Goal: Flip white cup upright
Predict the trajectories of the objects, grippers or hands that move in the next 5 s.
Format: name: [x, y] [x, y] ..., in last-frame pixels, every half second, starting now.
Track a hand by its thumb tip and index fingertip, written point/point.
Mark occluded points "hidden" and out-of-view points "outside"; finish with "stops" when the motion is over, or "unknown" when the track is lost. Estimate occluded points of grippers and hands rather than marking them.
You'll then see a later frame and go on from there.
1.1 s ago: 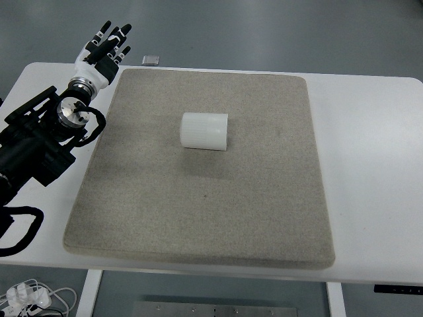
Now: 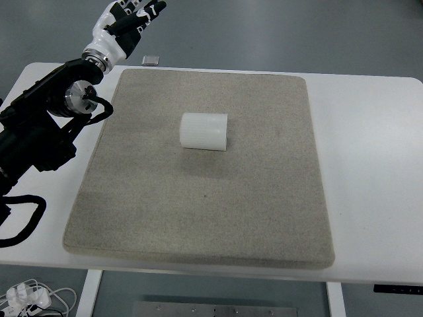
white cup: [204, 131] [204, 131] [204, 131] [204, 131] [204, 132] [204, 133] [204, 133] [218, 110] [221, 95] [210, 102] [201, 107]
black and white robot hand: [165, 4]/[145, 0] [221, 64]/[221, 21] [218, 117]/[244, 66] [206, 134]/[234, 92] [209, 144]/[236, 107] [211, 148]/[236, 117] [214, 152]/[236, 126] [230, 129]/[251, 101] [230, 102]/[244, 71] [215, 106]/[227, 74] [205, 110]/[214, 77]

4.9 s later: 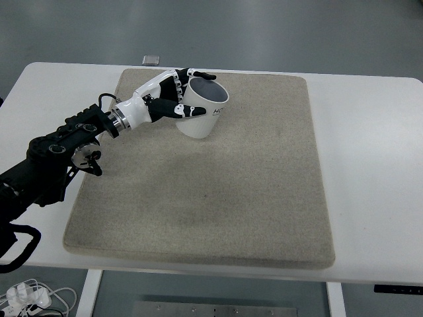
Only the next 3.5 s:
black and white robot hand: [206, 111]/[215, 77] [206, 111]/[213, 77] [208, 111]/[213, 77] [208, 109]/[209, 70] [203, 103]/[198, 55] [177, 70]/[165, 35] [151, 38]/[132, 14] [136, 19]/[113, 2]

